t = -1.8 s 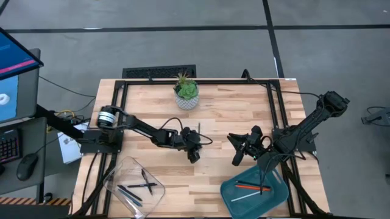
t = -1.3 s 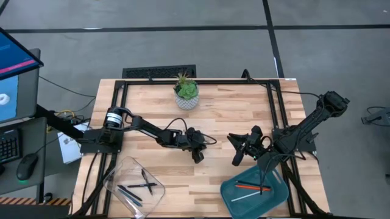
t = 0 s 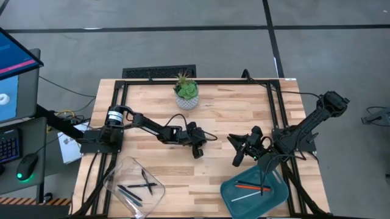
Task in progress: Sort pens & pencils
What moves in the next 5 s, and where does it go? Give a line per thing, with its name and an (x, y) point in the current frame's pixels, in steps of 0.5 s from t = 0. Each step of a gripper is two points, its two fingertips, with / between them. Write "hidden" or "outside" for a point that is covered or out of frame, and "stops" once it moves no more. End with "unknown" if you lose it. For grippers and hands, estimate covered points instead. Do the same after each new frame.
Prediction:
robot's left gripper: (206, 139)/(206, 140) (207, 145)/(207, 146) (194, 135)/(195, 136) (187, 131)/(189, 136) (190, 132)/(191, 137) (192, 133)/(193, 138) (192, 135)/(193, 141) (191, 133)/(192, 138) (191, 133)/(192, 138) (193, 135)/(194, 140) (193, 135)/(195, 140)

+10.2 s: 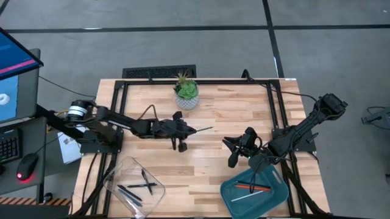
green pencil: (199, 130) (192, 131) (193, 131) (194, 133) (195, 136) stops
robot's left gripper: (196, 131)/(196, 131) (189, 131)/(189, 131) (190, 132)/(190, 132) (191, 134)/(191, 134) (191, 137)/(191, 137) stops
robot's right gripper: (222, 140)/(224, 137) (222, 138)/(224, 136) (217, 134)/(220, 131) (212, 143)/(214, 139) (209, 141)/(210, 137) (205, 139)/(207, 135) (202, 137)/(203, 133) (196, 141)/(197, 136) stops

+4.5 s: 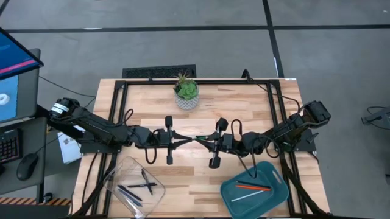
green pencil: (196, 139) (196, 139) (196, 139) (196, 139) (197, 138) (204, 141) (214, 155) (224, 171) (233, 179) (242, 187) (247, 192)
robot's left gripper: (192, 139)/(192, 139) (192, 140)/(192, 140) (192, 138)/(192, 142) (192, 134)/(192, 141) (190, 133)/(191, 140) (187, 138)/(188, 145) (178, 137)/(179, 143) (169, 148)/(169, 154) stops
robot's right gripper: (196, 138)/(196, 136) (196, 138)/(196, 136) (195, 138)/(196, 136) (196, 138)/(196, 136) (196, 138)/(196, 136) (204, 139)/(204, 137) (216, 153)/(215, 151) (224, 172)/(224, 170) (232, 189)/(231, 187) (238, 194)/(237, 192) (246, 186)/(246, 185)

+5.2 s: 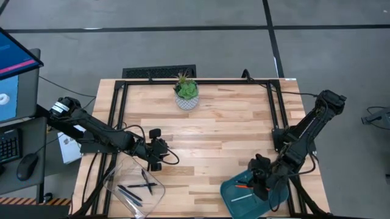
robot's left gripper: (169, 147)/(169, 153) (169, 147)/(169, 153) (169, 147)/(169, 153) (169, 146)/(169, 152) (172, 138)/(172, 145) (157, 143)/(155, 150) (163, 135)/(162, 142) (166, 136)/(165, 143) (175, 133)/(172, 139) (180, 138)/(177, 143) (181, 137)/(177, 142)
robot's right gripper: (247, 186)/(247, 184) (246, 188)/(247, 184) (242, 188)/(242, 183) (226, 172)/(225, 166) (226, 170)/(225, 164) (239, 167)/(238, 161) (242, 149)/(241, 144) (248, 154)/(246, 148) (264, 167)/(259, 161) (275, 157)/(270, 152) (258, 145)/(256, 139)

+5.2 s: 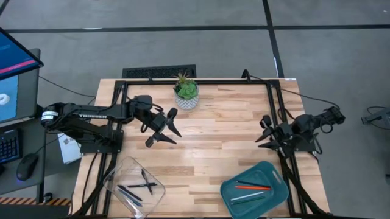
robot's left gripper: (181, 137)/(177, 142) (181, 131)/(178, 137) (174, 129)/(170, 134) (151, 131)/(146, 136) (152, 123)/(150, 129) (150, 119)/(149, 125) (149, 111)/(150, 117) (150, 109)/(151, 114) (148, 109)/(148, 115) (152, 119)/(151, 125) (157, 122)/(157, 128)
robot's right gripper: (257, 146)/(254, 141) (256, 145)/(253, 140) (255, 143)/(252, 138) (253, 141)/(251, 136) (251, 136)/(249, 132) (250, 135)/(249, 131) (249, 136)/(247, 131) (250, 133)/(248, 128) (249, 127)/(248, 123) (248, 130)/(246, 125) (247, 130)/(246, 126)

